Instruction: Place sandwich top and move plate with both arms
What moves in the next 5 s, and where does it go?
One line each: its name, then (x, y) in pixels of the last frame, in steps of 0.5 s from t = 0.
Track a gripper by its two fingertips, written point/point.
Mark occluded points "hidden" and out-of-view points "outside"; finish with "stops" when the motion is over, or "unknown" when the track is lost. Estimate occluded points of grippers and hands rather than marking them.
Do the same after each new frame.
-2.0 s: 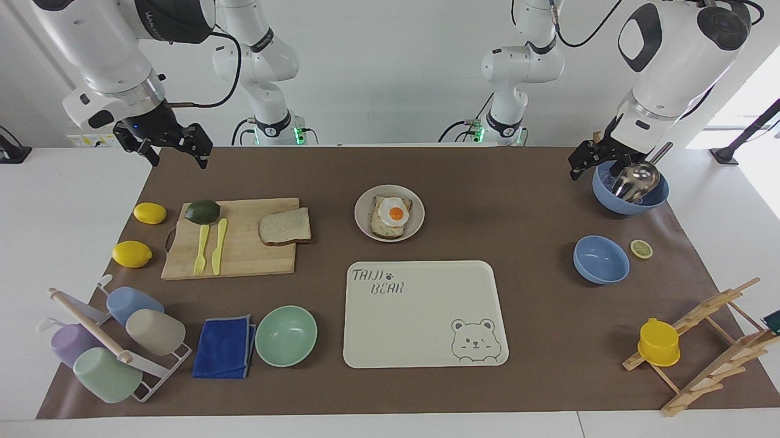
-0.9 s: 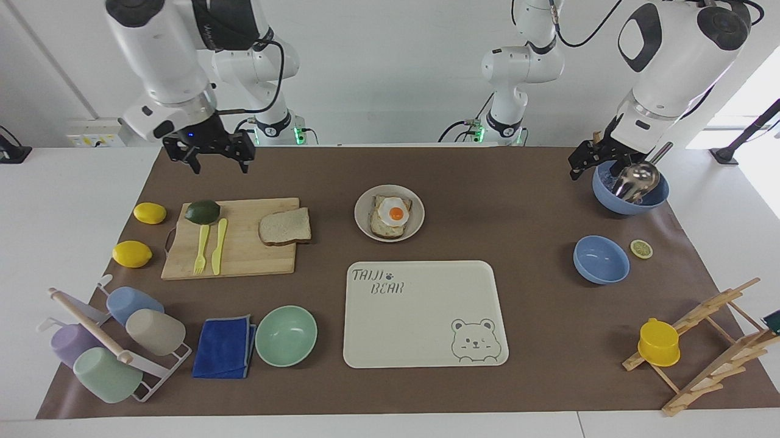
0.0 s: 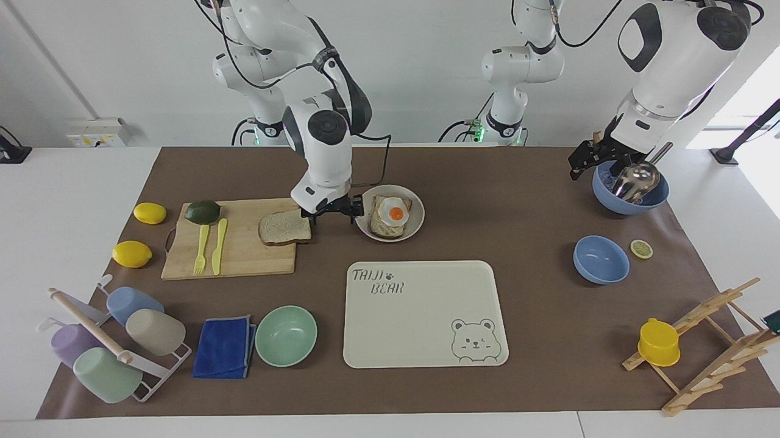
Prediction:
plain bread slice: (285, 226) (285, 226) (285, 226) (295, 226) (358, 217) (387, 213) (392, 211) stops
robot's left gripper: (576, 176)/(614, 172) (576, 176)/(614, 172) (576, 176)/(614, 172) (576, 176)/(614, 172) (576, 176)/(614, 172) (576, 176)/(614, 172) (576, 176)/(614, 172) (576, 176)/(614, 172) (576, 176)/(613, 172) (562, 175)/(600, 172) (507, 179)/(543, 177)
robot's right gripper: (309, 224)/(341, 224) (293, 220)/(323, 221) (288, 221)/(309, 222) (301, 218)/(304, 218) (367, 201)/(369, 201) (398, 199)/(401, 199) (404, 197)/(412, 197) (374, 207)/(406, 209) (252, 193)/(293, 197) (209, 171)/(251, 175) (178, 172)/(222, 174)

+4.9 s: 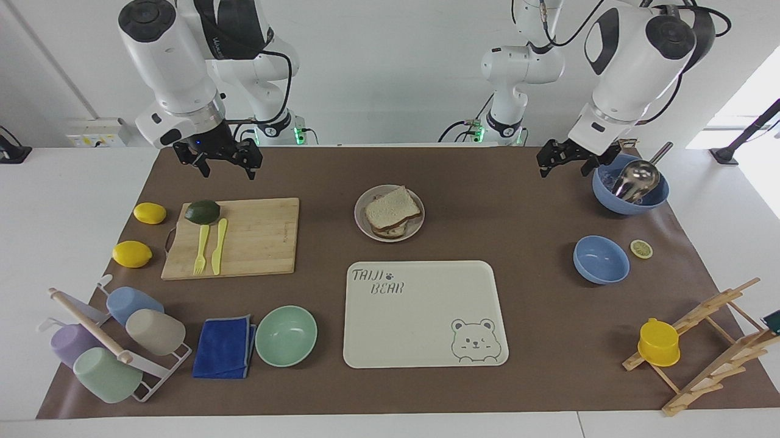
plain bread slice: (392, 209) (392, 209) (392, 209) (392, 209) (392, 209) (391, 208) (390, 206) (411, 221) (426, 270) (428, 303) (429, 310)
round beige plate: (389, 213) (389, 213) (389, 213) (389, 213) (389, 213) (390, 211) (390, 209) (411, 223) (426, 271) (430, 304) (430, 311)
bread slice with fried egg: (390, 217) (390, 217) (390, 217) (390, 217) (391, 217) (391, 215) (391, 213) (412, 228) (427, 275) (430, 308) (430, 315)
robot's left gripper: (522, 176)/(559, 174) (463, 190)/(495, 187) (426, 202)/(454, 201) (417, 207)/(440, 206) (415, 205)/(432, 205) (420, 206)/(423, 206) (420, 205)/(422, 205) (445, 209)/(446, 209) (465, 260)/(466, 260) (470, 301)/(471, 300) (467, 301)/(468, 301)
robot's right gripper: (190, 173)/(232, 175) (176, 172)/(220, 171) (175, 171)/(219, 172) (175, 171)/(219, 171) (174, 172)/(218, 172) (166, 171)/(210, 172) stops

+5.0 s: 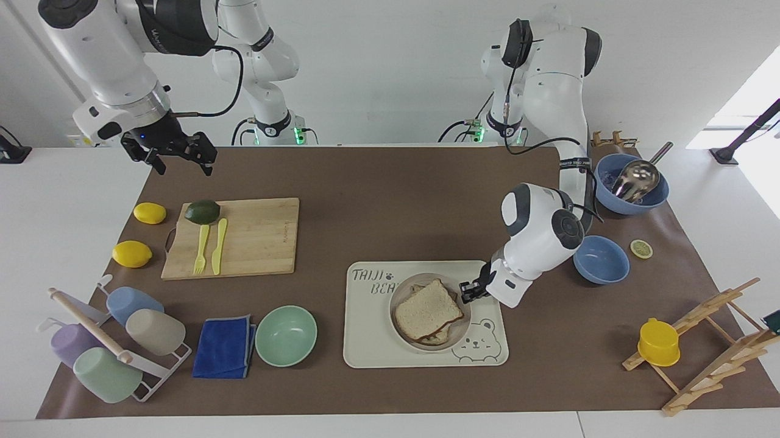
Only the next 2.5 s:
robot's left gripper: (467, 301)/(468, 301) (466, 302)/(481, 299) (543, 276)/(575, 269) (571, 198)/(607, 191) (558, 167)/(594, 161) (558, 167)/(595, 161)

